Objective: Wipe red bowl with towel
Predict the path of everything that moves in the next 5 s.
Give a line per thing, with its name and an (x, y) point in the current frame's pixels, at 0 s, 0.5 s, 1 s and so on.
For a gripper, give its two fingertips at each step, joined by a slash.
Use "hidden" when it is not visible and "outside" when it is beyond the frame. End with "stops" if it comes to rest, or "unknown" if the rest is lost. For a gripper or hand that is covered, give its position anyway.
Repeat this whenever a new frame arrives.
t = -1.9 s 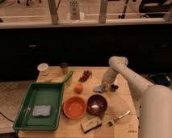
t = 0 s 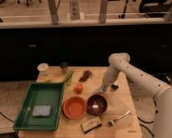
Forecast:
small grey towel: (99, 90) (98, 92) (96, 94) (94, 96) (92, 98) (90, 100) (88, 101) (84, 103) (83, 105) (83, 105) (82, 105)
shiny dark purple bowl: (97, 105) (97, 105) (97, 105) (97, 105) (97, 105) (97, 105) (98, 105) (96, 103) (95, 102) stops
robot's right gripper: (105, 88)/(104, 88) (103, 89)/(103, 88) (99, 91)/(98, 90) (95, 96)/(94, 95) (92, 100)/(91, 99) (90, 100)/(89, 100) (93, 100)/(92, 99) (87, 101)/(86, 101) (89, 101)/(88, 101) (85, 102)/(84, 102) (87, 102)/(86, 101)

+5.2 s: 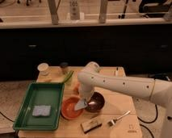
small grey towel: (81, 105) (76, 107) (74, 110) (75, 109) (72, 108) (72, 112) (76, 111) (75, 106) (70, 110) (73, 113) (78, 109)
robot's right gripper: (85, 101)/(84, 101) (79, 103)/(78, 103) (77, 106)/(76, 106) (78, 106)/(77, 106) (75, 103)/(74, 103) (73, 109)/(72, 109) (79, 107)/(78, 107) (77, 102)/(76, 101) (71, 106)/(70, 106) (77, 110)/(75, 110) (81, 104)/(80, 104)

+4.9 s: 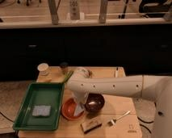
small grey towel: (79, 110) (75, 105) (68, 110) (74, 107) (80, 104) (77, 104) (74, 104) stops
robot's right gripper: (81, 105)/(80, 105) (77, 101)/(76, 101) (69, 105)/(68, 105) (78, 107)/(77, 107) (81, 100)/(80, 100) (76, 100)/(75, 100) stops

